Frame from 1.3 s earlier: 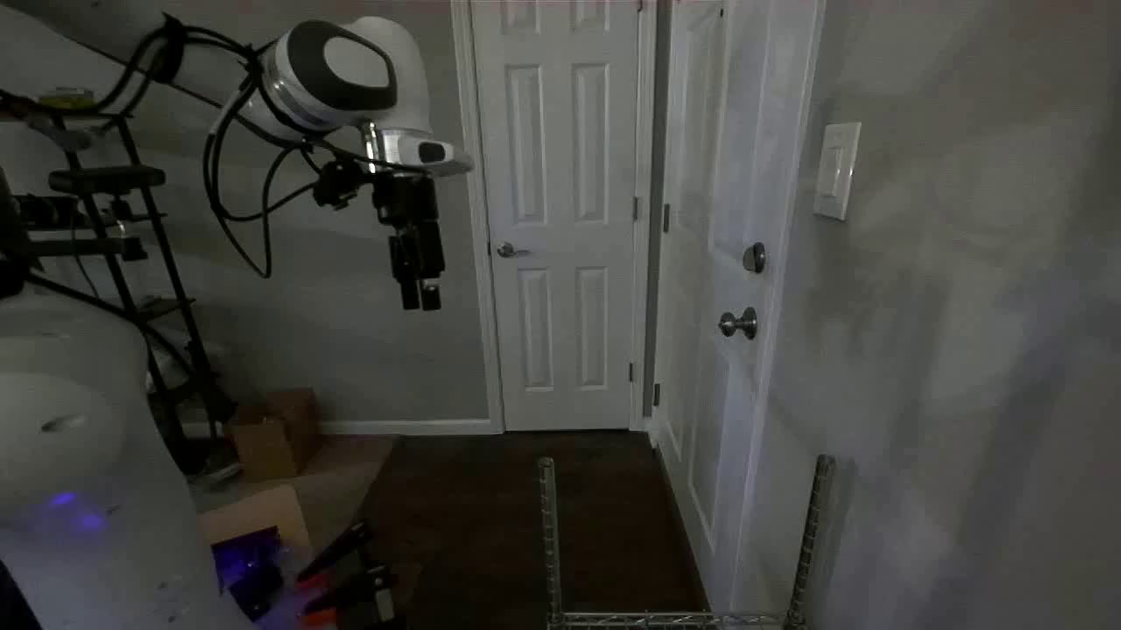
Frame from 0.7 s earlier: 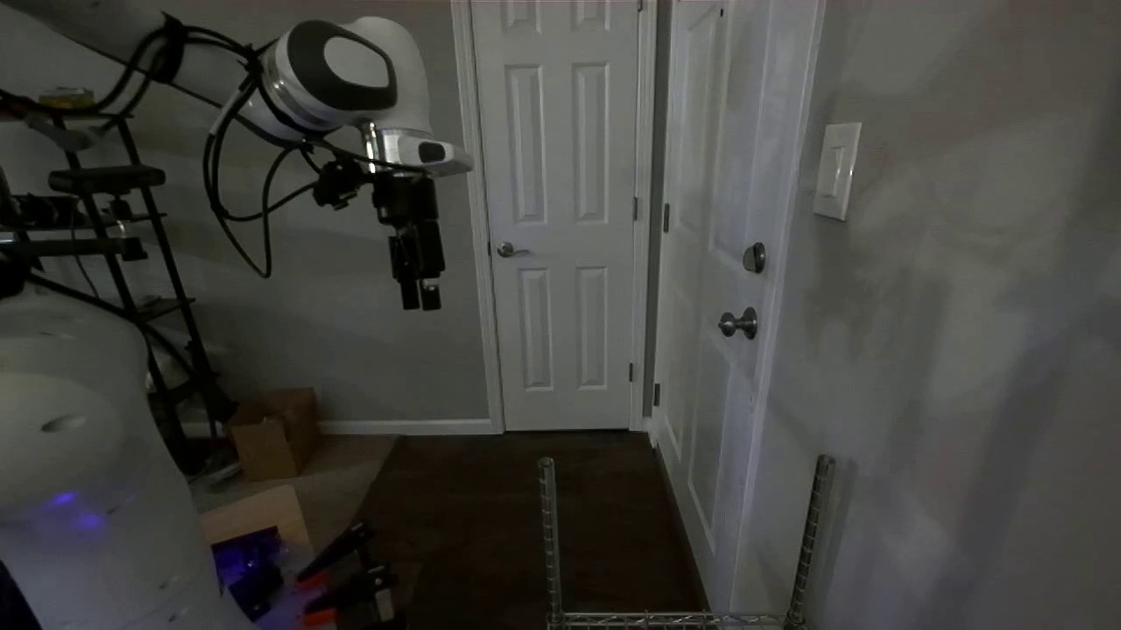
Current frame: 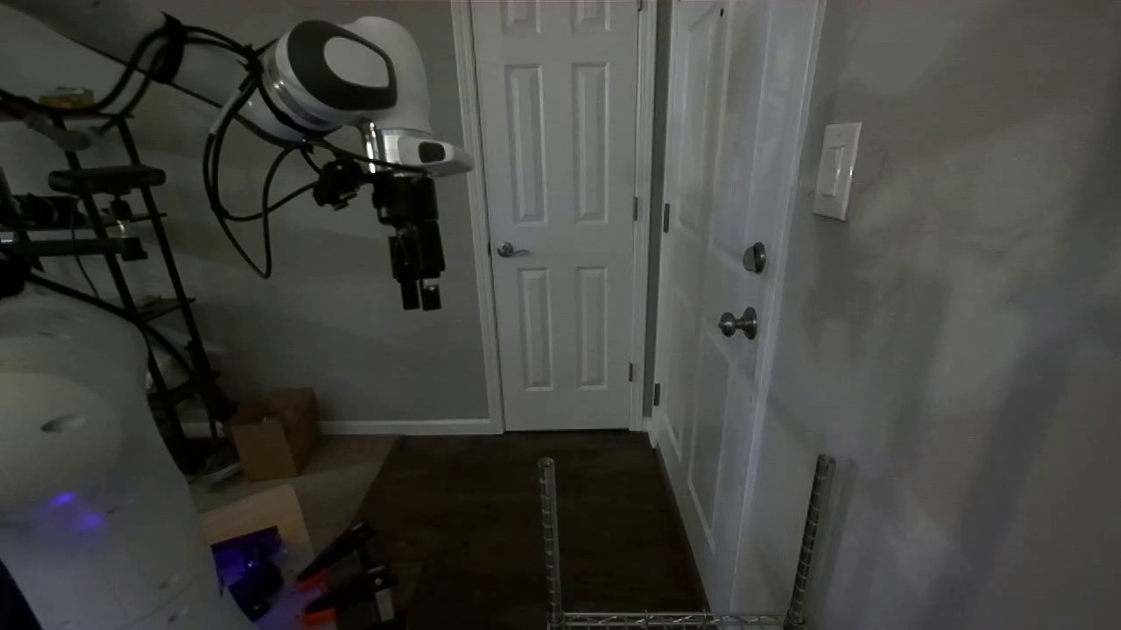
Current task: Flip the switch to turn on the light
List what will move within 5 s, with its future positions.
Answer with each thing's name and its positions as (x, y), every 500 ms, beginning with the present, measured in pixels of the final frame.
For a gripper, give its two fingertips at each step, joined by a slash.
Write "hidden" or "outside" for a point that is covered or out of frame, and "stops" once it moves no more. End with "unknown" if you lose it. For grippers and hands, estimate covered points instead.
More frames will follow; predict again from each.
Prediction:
gripper: (433, 310)/(415, 311) (434, 316)/(416, 316) (482, 336)/(459, 338) (586, 334)/(551, 349) (673, 292)/(634, 319) (713, 336)/(678, 361) (647, 316)/(632, 345) (609, 273)/(610, 309) (624, 232)/(634, 264) (651, 192)/(658, 222) (684, 191)/(683, 216)

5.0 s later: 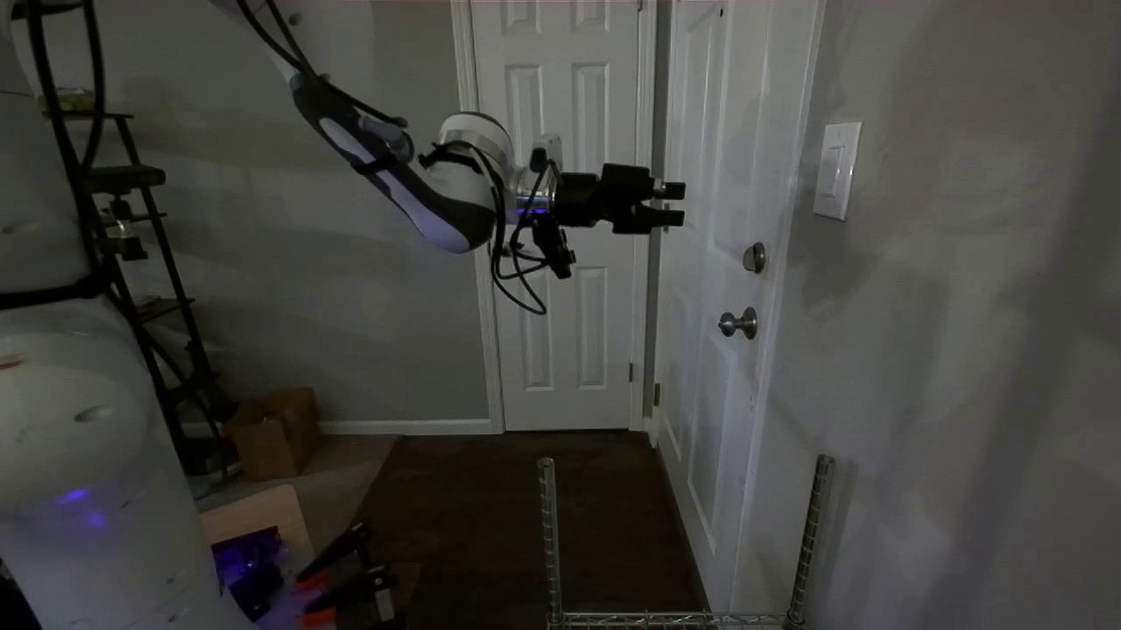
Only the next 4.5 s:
gripper: (684, 191)/(683, 216) (727, 174)/(724, 185) (791, 176)/(790, 178) (801, 173)/(800, 175) (801, 174)/(799, 176) (801, 174)/(799, 176) (808, 160)/(807, 163) (835, 138)/(834, 140) stops

